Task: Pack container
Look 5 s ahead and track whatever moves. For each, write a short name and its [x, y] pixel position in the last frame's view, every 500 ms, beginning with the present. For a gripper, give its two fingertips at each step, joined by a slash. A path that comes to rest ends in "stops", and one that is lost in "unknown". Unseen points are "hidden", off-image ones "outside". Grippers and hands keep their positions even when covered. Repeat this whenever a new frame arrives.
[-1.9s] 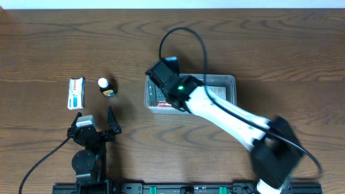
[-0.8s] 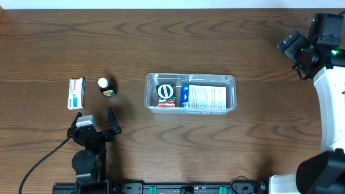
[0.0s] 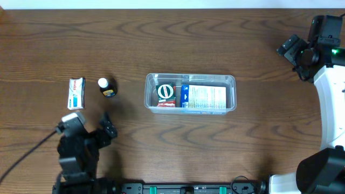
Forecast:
white Panadol box: [77, 93] [77, 93] [77, 93] [77, 93] [77, 93] [77, 93] [77, 93] [77, 93] [76, 85] [71, 48] [153, 50]
left gripper: [74, 119]/[106, 113] [70, 102]/[105, 99] [55, 98]/[86, 93] [58, 95]/[88, 91] [60, 93]/[88, 91] [61, 95]/[89, 94] [65, 97]/[90, 96] [68, 97]/[85, 95] [68, 91]/[84, 89] [65, 61]/[80, 58] [142, 59]/[155, 64]

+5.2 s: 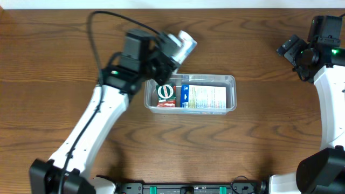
white Panadol box: [181, 51] [203, 78] [210, 90] [205, 96] [202, 99] stops
dark bottle with white cap: hidden [107, 87] [107, 87] [107, 87] hidden hidden [107, 87] [107, 87] [107, 88] [109, 90] [112, 80]
left gripper: [168, 58]/[180, 66] [194, 77]/[200, 89] [201, 84]/[203, 99] [200, 83]/[200, 103] [181, 73]/[186, 93] [145, 55]/[162, 71] [98, 78]/[128, 78] [95, 84]/[118, 81] [99, 87]/[115, 83] [100, 89]/[116, 85] [106, 80]/[121, 78]

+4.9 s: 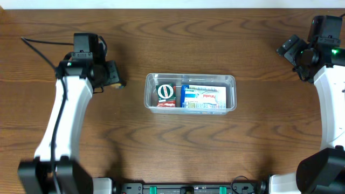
left gripper: [104, 80]/[119, 77] [117, 83]/[130, 86] [129, 87]/[140, 96] [138, 88]/[147, 101] [139, 87]/[148, 99] [141, 86]/[150, 97] [143, 85]/[151, 96] [146, 84]/[153, 95] [146, 82]/[151, 94] [148, 83]/[152, 95] [148, 83]/[152, 96]

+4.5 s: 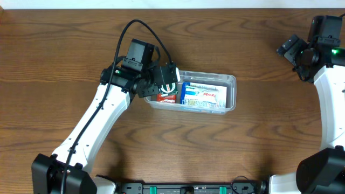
white Panadol box: [201, 96] [201, 96] [201, 96] [196, 94] [192, 92] stops
clear plastic container: [190, 92] [190, 92] [190, 92] [185, 89] [181, 87] stops
green box with white ring: [168, 87] [168, 87] [169, 86] [164, 84] [160, 83] hidden hidden hidden [167, 82] stops
red and white box: [167, 93] [167, 93] [167, 93] [162, 91] [158, 89] [161, 88] stops
large blue and white box: [204, 95] [204, 95] [204, 95] [199, 93] [195, 91] stops
left gripper: [148, 83]/[152, 95] [148, 83]/[152, 96] [149, 83]/[153, 96] [148, 82]/[151, 95] [148, 81]/[150, 94] [154, 82]/[156, 96] [155, 82]/[157, 96] [152, 82]/[155, 96] [150, 82]/[153, 96] [150, 81]/[153, 97] [143, 77]/[151, 97]

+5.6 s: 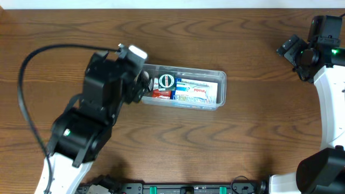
left gripper: [123, 69]/[144, 93] [103, 94]/[132, 108] [82, 103]/[119, 102] [73, 92]/[110, 91] [79, 104]/[113, 102] [83, 109]/[115, 107] stops
right gripper: [279, 51]/[307, 39] [279, 51]/[307, 39] [279, 51]/[307, 39] [279, 51]/[307, 39] [279, 51]/[307, 39] [279, 51]/[307, 39] [279, 51]/[307, 39] [280, 51]/[308, 39] [282, 52]/[312, 40] [267, 53]/[302, 39] [247, 77]/[283, 63]

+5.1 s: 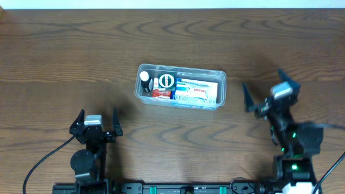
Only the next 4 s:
right gripper: [243, 83]/[279, 70] [238, 105]/[272, 93] [235, 115]/[266, 103] [236, 115]/[267, 103] [241, 112]/[273, 104] [243, 110]/[275, 105] stops

